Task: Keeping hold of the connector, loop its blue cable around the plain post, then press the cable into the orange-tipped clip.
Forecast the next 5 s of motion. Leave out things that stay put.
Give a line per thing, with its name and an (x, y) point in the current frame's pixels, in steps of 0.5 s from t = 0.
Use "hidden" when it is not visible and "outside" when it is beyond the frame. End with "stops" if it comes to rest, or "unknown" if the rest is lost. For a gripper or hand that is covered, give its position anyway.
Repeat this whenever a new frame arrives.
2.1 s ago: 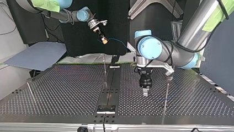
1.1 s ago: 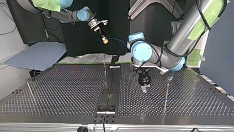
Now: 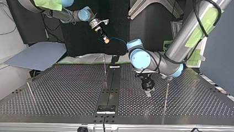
robot's left gripper: (151, 93) (148, 92) (150, 90) (153, 87) (151, 82) (150, 82) (147, 80) (147, 75) (146, 72) (145, 69) (144, 64)

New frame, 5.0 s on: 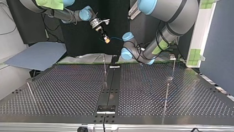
blue cable: (150, 77) (150, 78) (150, 78) (149, 78) (149, 79) (148, 79) stops
robot's left gripper: (144, 63) (142, 58) (139, 55) (137, 56) (134, 58) (130, 58) (126, 57) (123, 56) (122, 55) (123, 54) (121, 53)
robot's right gripper: (108, 41) (108, 42) (108, 42) (107, 42) (106, 43) (105, 43) (105, 44) (103, 45) stops

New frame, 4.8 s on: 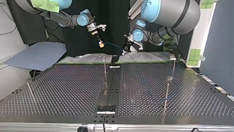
robot's left gripper: (123, 53) (117, 51) (118, 49) (118, 49) (117, 49) (117, 49) (116, 49) (116, 49) (115, 50) (117, 50) (118, 51)

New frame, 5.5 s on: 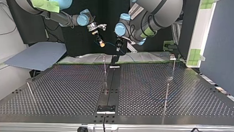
robot's left gripper: (118, 50) (117, 51) (118, 51) (117, 52) (118, 50) (117, 51) (115, 51) (113, 54) (112, 56) (111, 58) (111, 62)
robot's right gripper: (103, 45) (104, 44) (104, 44) (102, 45) (98, 47) (93, 50) (89, 52) (86, 54) (85, 56) (84, 57) (83, 59)

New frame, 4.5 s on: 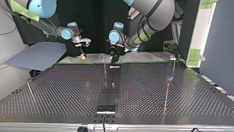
robot's left gripper: (111, 58) (111, 62) (112, 65) (112, 67) (113, 67) (112, 66) (115, 59) (111, 55) (107, 51) stops
robot's right gripper: (84, 57) (83, 59) (82, 63) (82, 64) (82, 64) (82, 64) (83, 63) stops

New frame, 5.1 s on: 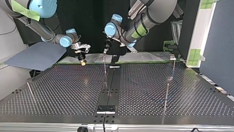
robot's left gripper: (106, 51) (109, 51) (109, 51) (110, 51) (113, 47) (117, 43) (118, 43) (113, 46) (112, 51) (115, 55) (116, 59)
robot's right gripper: (84, 63) (85, 63) (85, 63) (86, 60) (91, 52) (94, 48) (89, 50) (91, 50) stops

